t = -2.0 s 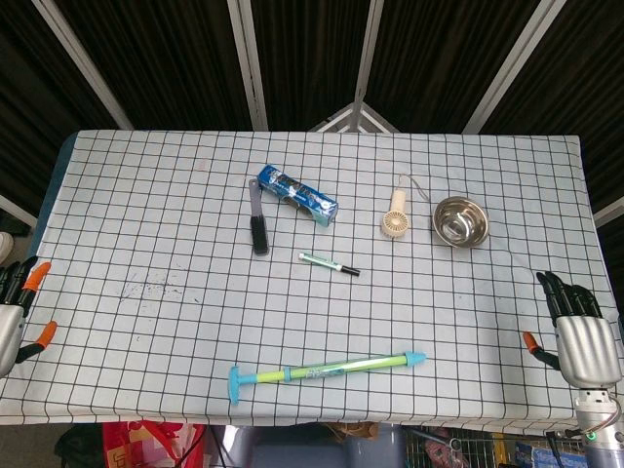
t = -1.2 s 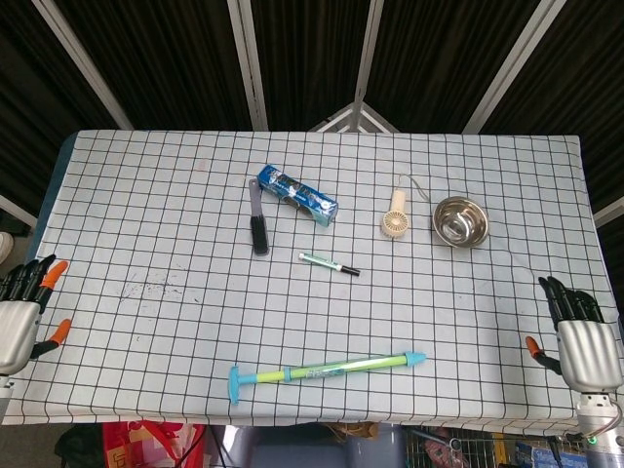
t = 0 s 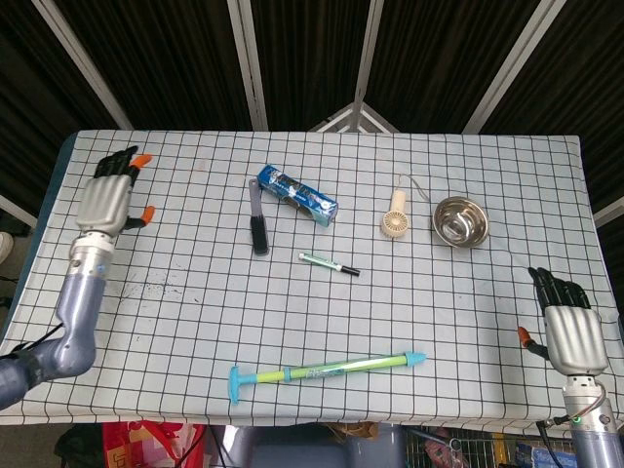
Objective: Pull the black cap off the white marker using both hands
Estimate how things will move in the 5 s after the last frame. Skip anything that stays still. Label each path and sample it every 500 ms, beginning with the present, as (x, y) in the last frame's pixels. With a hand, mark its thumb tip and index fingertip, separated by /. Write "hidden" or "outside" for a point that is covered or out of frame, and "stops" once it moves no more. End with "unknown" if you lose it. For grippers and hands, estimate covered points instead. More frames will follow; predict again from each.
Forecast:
white and green marker: (322, 262) (322, 262) (322, 262) (322, 262) (322, 262) (322, 262) (321, 263) (320, 264) (321, 261) (315, 258) (293, 241)
black marker cap: (350, 271) (350, 271) (350, 271) (350, 271) (350, 271) (350, 271) (350, 272) (348, 274) (349, 271) (344, 268) (326, 250)
left robot hand: (151, 208)/(149, 156) (239, 223)/(249, 187) (273, 251)/(286, 218) (288, 258)/(300, 230) (304, 265)/(313, 241) (314, 270)/(321, 249) (318, 269)/(323, 257) (317, 270)/(322, 259) (318, 267)/(323, 256) (311, 263)/(317, 252) (291, 248)/(294, 235)
right robot hand: (521, 329)/(530, 269) (532, 328)/(545, 268) (538, 330)/(553, 271) (535, 325)/(548, 267) (536, 325)/(549, 267) (543, 328)/(557, 271) (545, 331)/(560, 274) (543, 331)/(558, 274) (541, 331)/(556, 273) (529, 321)/(542, 262) (511, 309)/(521, 252)

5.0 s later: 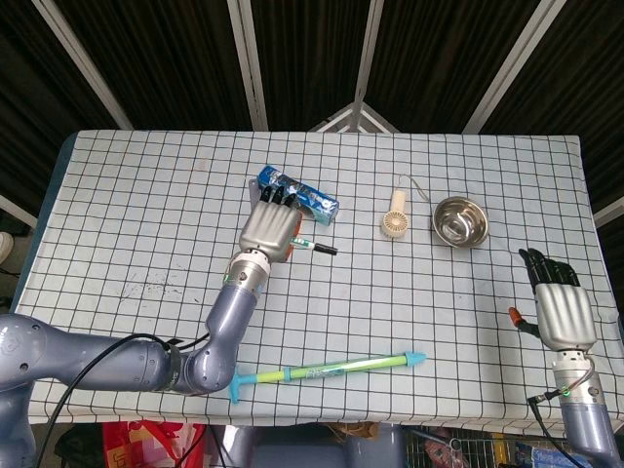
white and green marker: (293, 241) (295, 237) (309, 238) (314, 238) (326, 238) (334, 241) (338, 245) stops
black marker cap: (326, 250) (329, 243) (343, 245) (348, 243) (360, 244) (368, 247) (372, 251) stops
left robot hand: (291, 248)/(294, 235) (292, 245)/(295, 231) (307, 246)/(310, 232) (311, 245)/(314, 232) (322, 245)/(326, 233) (331, 248)/(334, 235) (335, 252)/(339, 239) stops
right robot hand: (511, 309)/(521, 252) (478, 299)/(486, 247) (435, 276)/(435, 226) (397, 270)/(393, 225) (370, 263)/(367, 224) (359, 260)/(358, 228) (364, 258)/(364, 230) (365, 256)/(366, 232) (370, 254)/(372, 236) (374, 256)/(376, 240) (376, 256)/(378, 244)

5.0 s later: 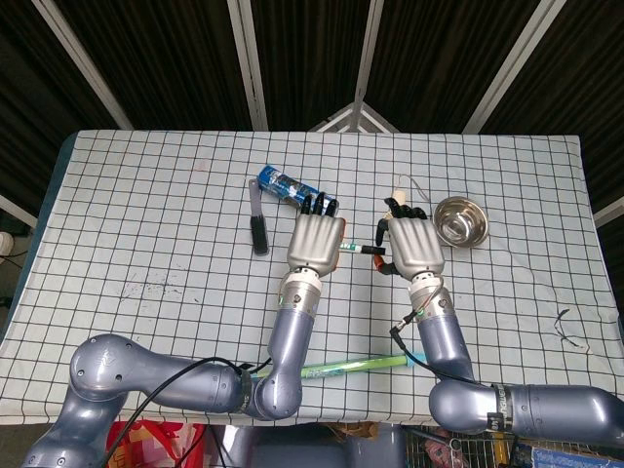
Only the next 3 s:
white and green marker: (339, 247) (338, 248) (335, 246) (327, 252) (328, 265) stops
black marker cap: (373, 251) (373, 251) (386, 253) (393, 263) (381, 268) (385, 263) (385, 263)
left robot hand: (337, 254)/(341, 241) (337, 254)/(341, 242) (328, 253)/(331, 239) (322, 258)/(325, 245) (314, 270)/(325, 226) (275, 264)/(292, 208) (186, 267)/(197, 210)
right robot hand: (376, 256)/(378, 244) (375, 256)/(377, 246) (388, 258)/(390, 249) (396, 269)/(398, 256) (398, 272)/(401, 229) (440, 258)/(445, 209) (512, 271)/(519, 221)

